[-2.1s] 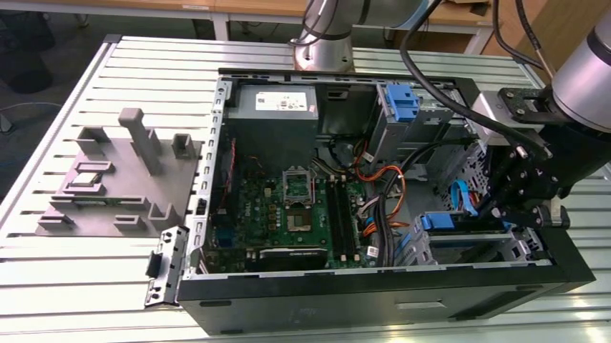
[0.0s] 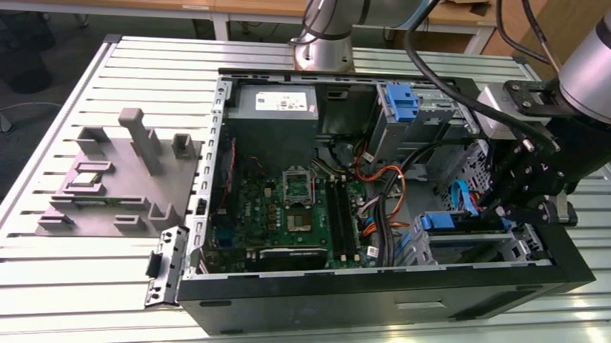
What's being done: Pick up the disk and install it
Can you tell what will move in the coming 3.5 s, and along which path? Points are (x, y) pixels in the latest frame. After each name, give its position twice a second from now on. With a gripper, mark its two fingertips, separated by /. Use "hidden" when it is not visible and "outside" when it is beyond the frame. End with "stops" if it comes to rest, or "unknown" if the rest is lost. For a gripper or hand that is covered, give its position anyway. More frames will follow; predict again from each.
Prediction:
black robot gripper: (479, 212)/(482, 217) (484, 207)/(486, 213) (487, 204)/(490, 210) stops

